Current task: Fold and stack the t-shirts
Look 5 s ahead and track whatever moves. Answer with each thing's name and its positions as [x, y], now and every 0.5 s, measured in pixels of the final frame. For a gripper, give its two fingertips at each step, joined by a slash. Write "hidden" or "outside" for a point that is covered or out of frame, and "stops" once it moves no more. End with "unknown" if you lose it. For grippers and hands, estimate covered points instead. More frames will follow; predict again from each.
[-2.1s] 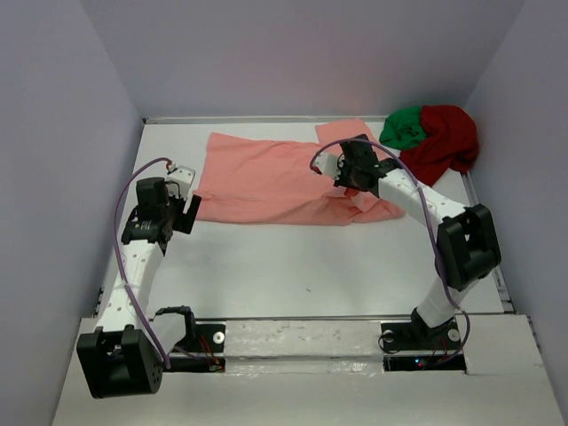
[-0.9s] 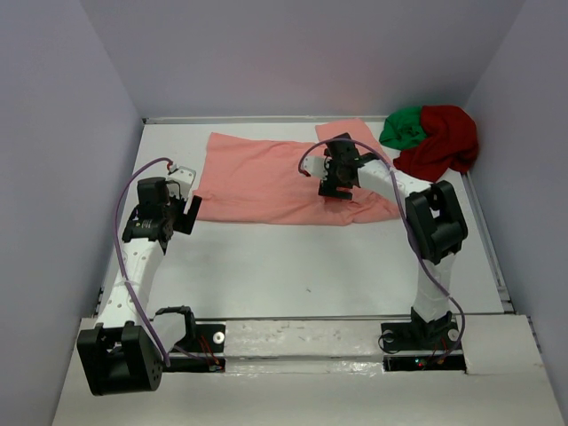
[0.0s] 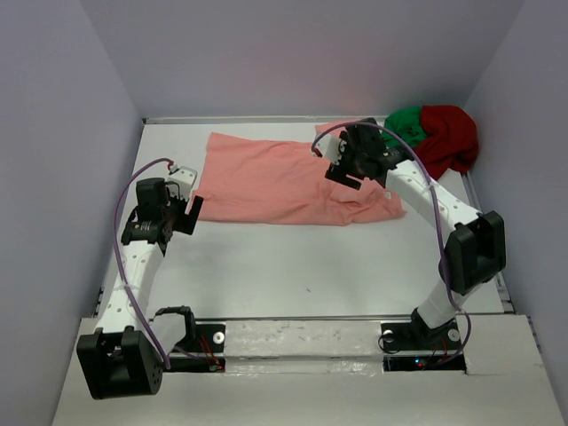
robot's right gripper: [349, 178]/[358, 153] [334, 198]/[338, 189] [331, 199]/[334, 190] [330, 201]/[334, 192] [331, 204]/[333, 198] [334, 200]/[334, 200] [338, 196]/[338, 196] [335, 188]/[340, 178] [334, 192]/[337, 185] [335, 201]/[338, 194] [337, 199]/[337, 199]

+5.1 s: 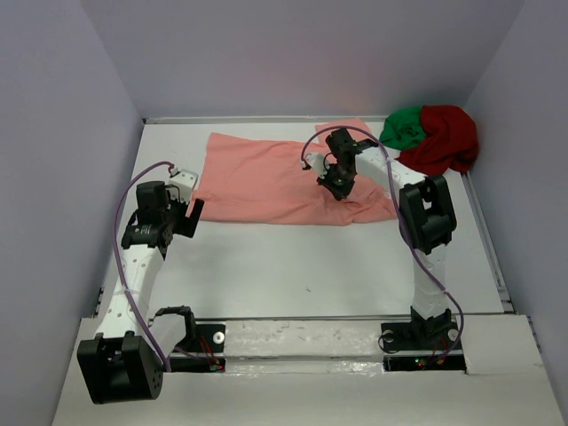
robot's left gripper: [160, 211]/[190, 221] [161, 210]/[191, 221] [161, 210]/[191, 221] [160, 210]/[190, 221] [160, 211]/[190, 221] [160, 211]/[190, 221] [159, 212]/[189, 222] [159, 212]/[189, 222] [158, 212]/[188, 222] [158, 204]/[188, 215] [177, 205]/[203, 218]
robot's right gripper: [337, 199]/[337, 199] [353, 179]/[353, 179] [355, 167]/[355, 167] [353, 166]/[353, 166] [351, 172]/[351, 172] [354, 166]/[354, 166] [361, 165]/[361, 165] [363, 170]/[363, 170] [360, 173]/[372, 150] [370, 150]/[385, 125] [393, 184]/[420, 167]

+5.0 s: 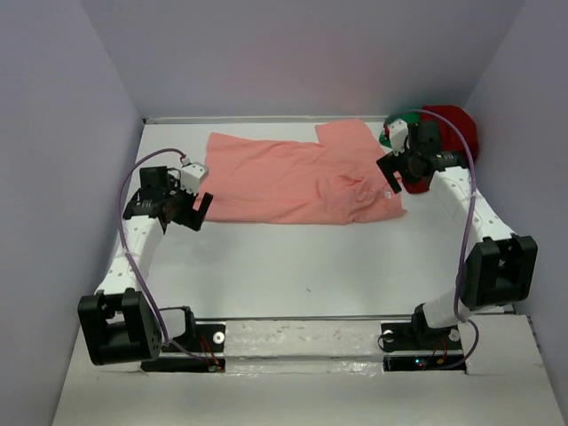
robot's left gripper: [178, 205]/[203, 218] [196, 209]/[217, 222] [198, 207]/[219, 220] [198, 206]/[218, 218] [198, 205]/[218, 217] [197, 205]/[218, 218] [197, 206]/[218, 219] [197, 206]/[217, 219] [198, 210]/[219, 223] [192, 212]/[213, 225] [195, 215]/[204, 220]
robot's right gripper: [393, 184]/[420, 168] [381, 214]/[405, 201] [382, 220]/[404, 209] [394, 213]/[407, 207] [396, 205]/[400, 204] [395, 211]/[395, 211] [399, 211]/[399, 211] [404, 211]/[404, 211] [403, 212]/[403, 212] stops

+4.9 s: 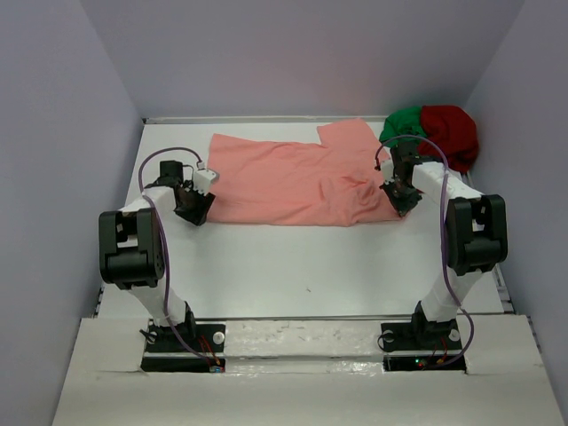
robot's left gripper: [193, 213]/[205, 221] [198, 215]/[198, 215] [196, 215]/[196, 215] [194, 219]/[194, 219] [193, 220]/[193, 220] [194, 222]/[194, 222] [194, 224]/[194, 224] [174, 208]/[198, 222] [174, 202]/[199, 214] [181, 202]/[206, 213] [186, 202]/[211, 214]
robot's right gripper: [403, 215]/[403, 215] [404, 216]/[404, 216] [405, 220]/[405, 220] [407, 230]/[407, 230] [407, 229]/[407, 229] [405, 230]/[410, 227] [397, 226]/[420, 214] [394, 202]/[419, 190] [376, 186]/[379, 185] [362, 176]/[368, 173] [360, 183]/[366, 179]

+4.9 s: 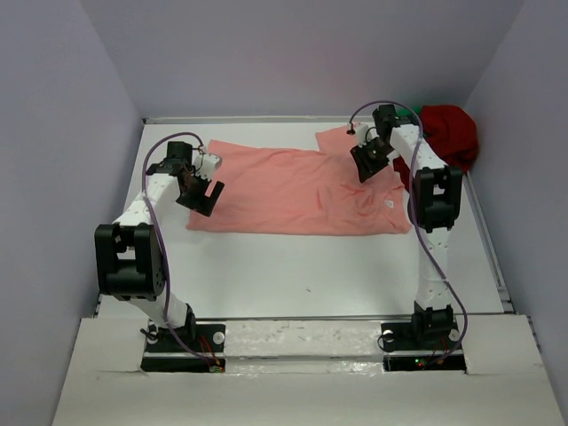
robot's right gripper: [360, 182]/[367, 178] [359, 180]/[365, 176] [362, 180]/[362, 180] [363, 179]/[363, 179] [363, 167]/[363, 167] [361, 165]/[361, 165] [361, 161]/[361, 161] [356, 162]/[356, 162] [347, 168]/[359, 155] [333, 163]/[335, 159] [324, 185]/[327, 181]

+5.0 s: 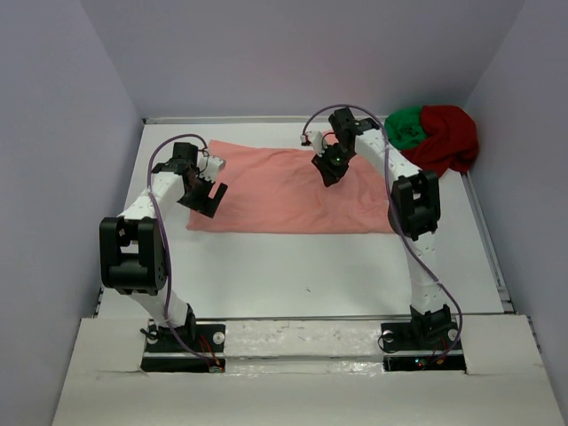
robot's right gripper: [325, 186]/[327, 182] [323, 194]/[326, 188] [317, 196]/[320, 189] [319, 194]/[319, 194] [316, 187]/[317, 186] [314, 190]/[318, 183] [316, 192]/[319, 186] [315, 192]/[319, 183] [315, 191]/[318, 187] stops

